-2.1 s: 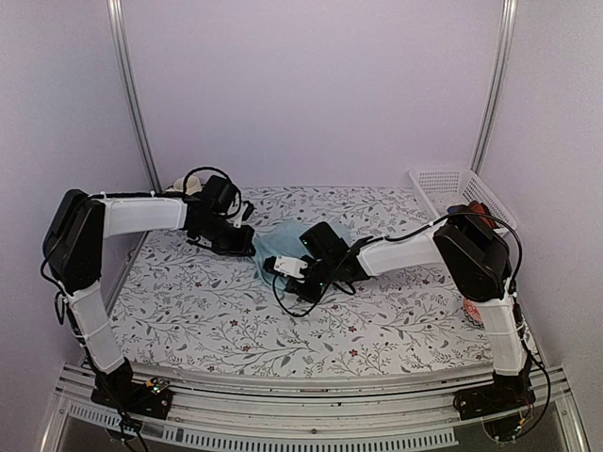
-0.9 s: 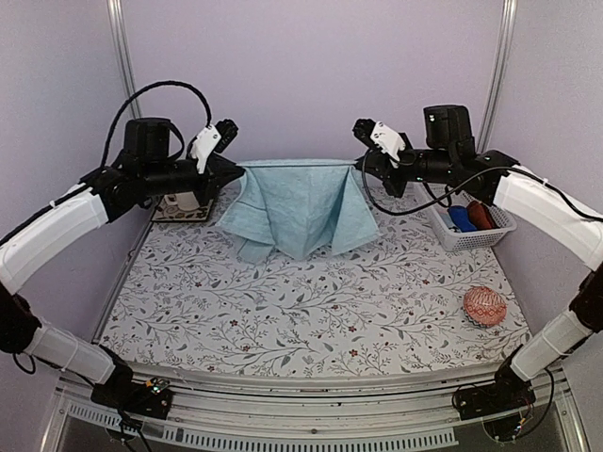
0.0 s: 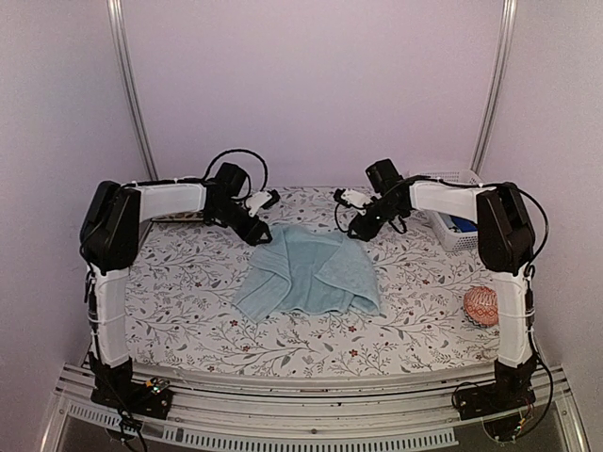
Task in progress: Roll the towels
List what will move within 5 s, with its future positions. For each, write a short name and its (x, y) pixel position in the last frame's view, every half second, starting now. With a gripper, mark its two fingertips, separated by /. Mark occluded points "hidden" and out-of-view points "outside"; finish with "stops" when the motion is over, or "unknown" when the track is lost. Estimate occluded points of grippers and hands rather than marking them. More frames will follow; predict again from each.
robot's left gripper: (258, 229)/(270, 240) (244, 221)/(265, 231) (237, 257)/(254, 256) (249, 257)/(262, 254) (254, 260)/(263, 257) (253, 263)/(260, 260) (251, 265)/(255, 263) (251, 265)/(256, 262) (251, 264)/(256, 261) (254, 258)/(254, 258) (255, 249)/(255, 249)
robot's right gripper: (349, 235)/(359, 221) (334, 233)/(346, 213) (330, 244)/(341, 222) (331, 248)/(341, 226) (330, 252)/(340, 230) (326, 268)/(333, 244) (314, 288)/(320, 266) (316, 281)/(321, 264) (318, 276)/(319, 274) (327, 255)/(327, 253) (320, 252)/(327, 237)

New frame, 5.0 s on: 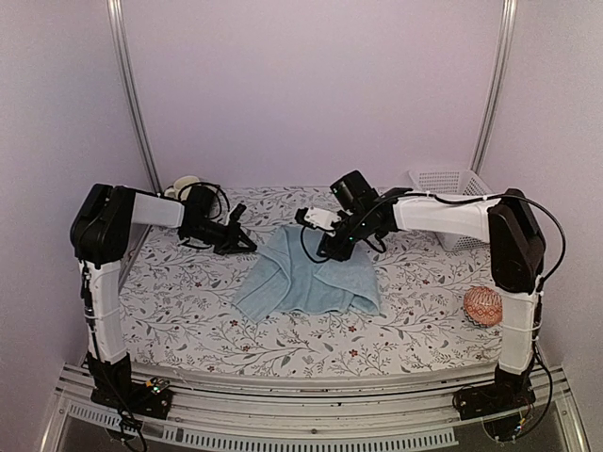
light blue towel: (309, 273) (309, 273) (309, 272) (313, 269) (316, 267) (318, 266) (318, 266) (317, 264) (313, 230) (312, 221) (311, 265)
robot's left gripper: (255, 248)/(255, 248) (255, 242)/(255, 242) (255, 243)/(255, 243) (253, 229)/(253, 229) (249, 233)/(249, 233) (247, 232)/(247, 232) (248, 239)/(248, 239) (241, 234)/(241, 234) (215, 179)/(215, 179) (181, 176)/(181, 176) (191, 189)/(191, 189)
robot's right gripper: (318, 256)/(325, 240) (316, 281)/(321, 266) (319, 277)/(320, 273) (326, 264)/(326, 263) (332, 249)/(333, 248) (345, 252)/(346, 251) (347, 248)/(347, 248) (353, 242)/(354, 242) (395, 166)/(396, 165) (433, 160)/(434, 159) (416, 167)/(417, 166)

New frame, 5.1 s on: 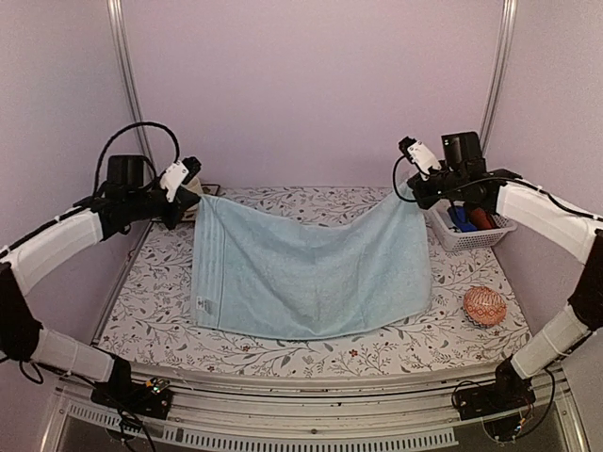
robot's left gripper: (198, 199)/(198, 199) (212, 218)/(212, 218) (215, 213)/(215, 213) (208, 216)/(208, 216) (204, 225)/(204, 225) (202, 246)/(202, 246) (196, 262)/(196, 262) (194, 276)/(194, 282) (191, 248)/(197, 283) (200, 200)/(219, 223) (214, 220)/(237, 237)
robot's right gripper: (410, 182)/(411, 182) (400, 209)/(401, 209) (400, 203)/(401, 203) (404, 216)/(405, 215) (409, 233)/(409, 233) (411, 244)/(411, 243) (414, 261)/(414, 260) (408, 271)/(409, 271) (402, 282)/(420, 265) (395, 238)/(420, 232) (391, 265)/(412, 267)

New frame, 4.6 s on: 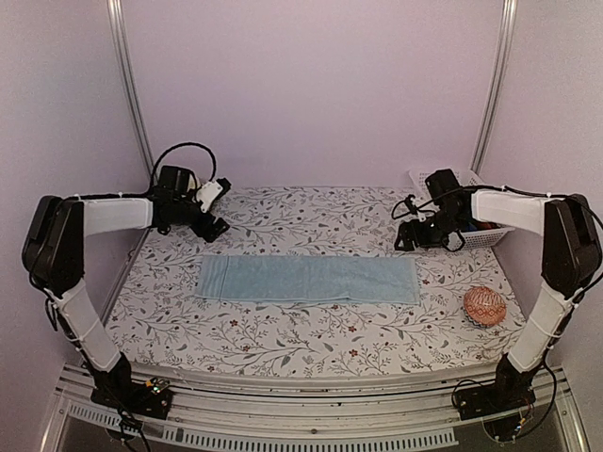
light blue towel: (308, 279) (308, 279) (308, 279) (308, 279) (310, 279) (310, 279) (310, 279) (310, 279) (311, 279) (327, 279) (348, 278)
robot's left gripper: (208, 206)/(228, 228) (217, 228)/(241, 242) (225, 257)/(245, 263) (219, 281)/(241, 285) (217, 282)/(240, 285) (222, 272)/(245, 275) (221, 250)/(245, 255) (216, 238)/(242, 243) (215, 232)/(241, 237) (213, 232)/(240, 236) (213, 225)/(240, 229)
robot's right gripper: (395, 247)/(419, 245) (387, 261)/(407, 264) (387, 282)/(405, 286) (388, 294)/(407, 297) (392, 294)/(414, 294) (395, 277)/(418, 278) (400, 274)/(424, 279) (397, 272)/(416, 278) (408, 279)/(409, 280) (433, 277)/(434, 278) (441, 247)/(442, 247)

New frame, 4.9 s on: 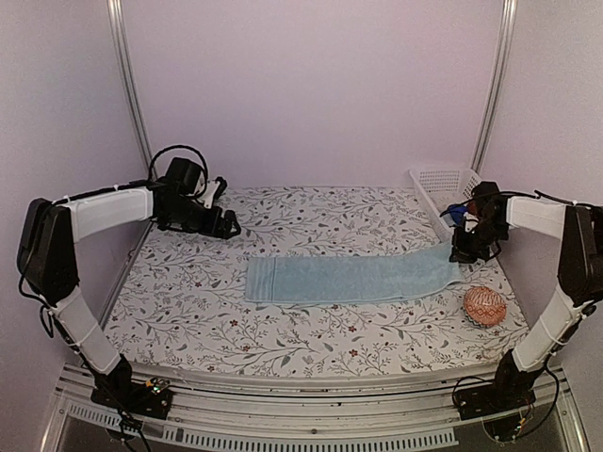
light blue towel: (353, 278) (334, 278) (320, 276) (312, 276) (307, 276) stops
robot's left gripper: (213, 228)/(240, 232) (211, 225)/(239, 229) (212, 218)/(240, 221) (210, 218)/(239, 221) (210, 220)/(239, 223) (210, 221)/(239, 223) (210, 223)/(239, 225) (210, 224)/(239, 226) (213, 227)/(242, 228) (250, 249)/(273, 248) (259, 264)/(275, 263)
robot's right gripper: (451, 260)/(452, 260) (382, 247)/(383, 247) (325, 244)/(326, 244) (303, 243)/(305, 243) (293, 238)/(295, 238) (291, 256)/(293, 256) (282, 257)/(283, 257) (274, 261)/(281, 262) (277, 258)/(291, 257) (356, 240)/(375, 239) (355, 246)/(374, 245)

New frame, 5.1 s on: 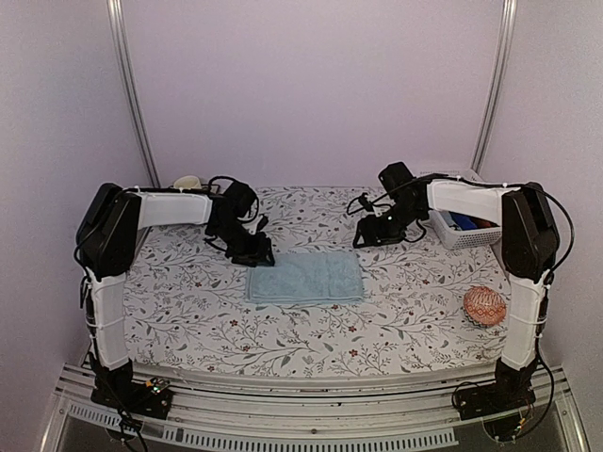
light blue towel: (304, 278) (304, 278) (304, 278) (304, 278) (305, 278) (307, 277) (309, 277) (314, 271) (324, 256) (329, 250) (329, 250)
robot's left gripper: (257, 265)/(274, 264) (271, 245)/(287, 244) (279, 276)/(292, 273) (267, 295)/(281, 292) (262, 287)/(283, 284) (270, 288)/(290, 288) (259, 310)/(282, 313) (266, 288)/(291, 291) (289, 230)/(311, 230) (273, 221)/(297, 223) (243, 191)/(268, 203)
robot's right gripper: (355, 246)/(373, 244) (343, 237)/(359, 236) (332, 256)/(346, 257) (334, 261)/(350, 262) (332, 254)/(349, 254) (340, 225)/(363, 224) (346, 227)/(370, 226) (351, 225)/(375, 224) (363, 239)/(388, 239) (370, 236)/(393, 233) (378, 200)/(403, 185)

